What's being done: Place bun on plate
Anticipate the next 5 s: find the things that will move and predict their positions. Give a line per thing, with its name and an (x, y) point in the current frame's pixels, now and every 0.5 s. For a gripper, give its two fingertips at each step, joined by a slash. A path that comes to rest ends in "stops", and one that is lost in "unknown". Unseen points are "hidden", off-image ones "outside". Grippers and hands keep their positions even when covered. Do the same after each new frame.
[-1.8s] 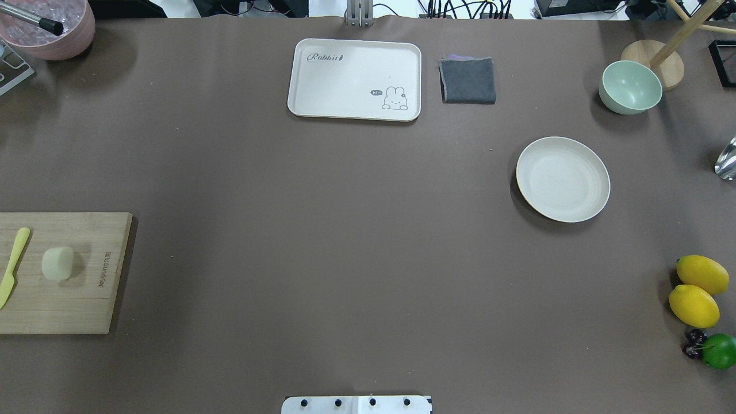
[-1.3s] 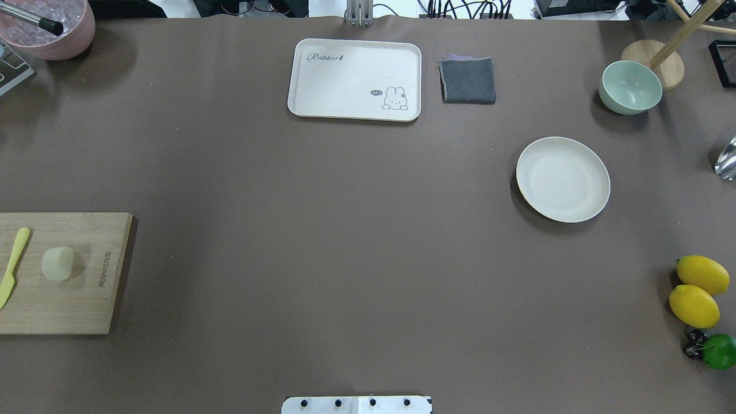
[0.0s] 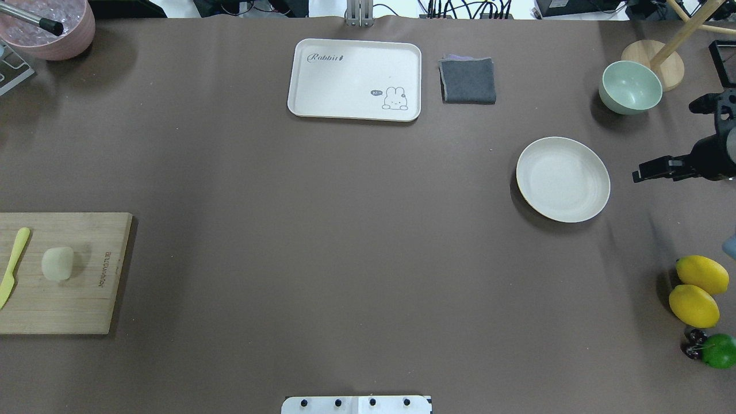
round white plate: (563, 179) (554, 182) (545, 185) (536, 188) (450, 200) (375, 216) (344, 244) stops
left gripper: outside outside outside outside outside outside outside outside outside (60, 232)/(53, 234) (70, 253)/(63, 255)
right gripper: (639, 169)/(634, 178) (619, 177)/(615, 184) (599, 184)/(596, 190) (579, 192)/(577, 196) (489, 203)/(489, 208) (408, 217)/(408, 221) (361, 236)/(359, 241) (403, 189)/(400, 196) (497, 147)/(495, 158) (630, 134)/(626, 146) (707, 137)/(699, 148)

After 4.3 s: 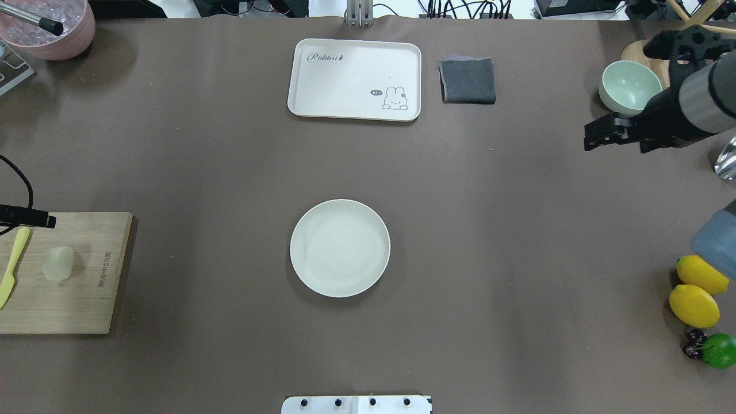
pale bun: (57, 263) (57, 263) (58, 263) (69, 258) (158, 227) (285, 221) (323, 233) stops
left gripper: (55, 221)/(48, 223) (68, 249)/(61, 251) (74, 260)/(67, 261) (81, 254)/(75, 257) (167, 221)/(162, 225) (292, 215)/(287, 219) (342, 219)/(334, 225) (358, 216)/(349, 222) (365, 216)/(356, 222) (297, 187)/(293, 195) outside
right gripper: (585, 131)/(584, 145) (694, 137)/(687, 148) (727, 137)/(718, 147) (734, 143)/(728, 152) outside outside outside outside outside outside outside

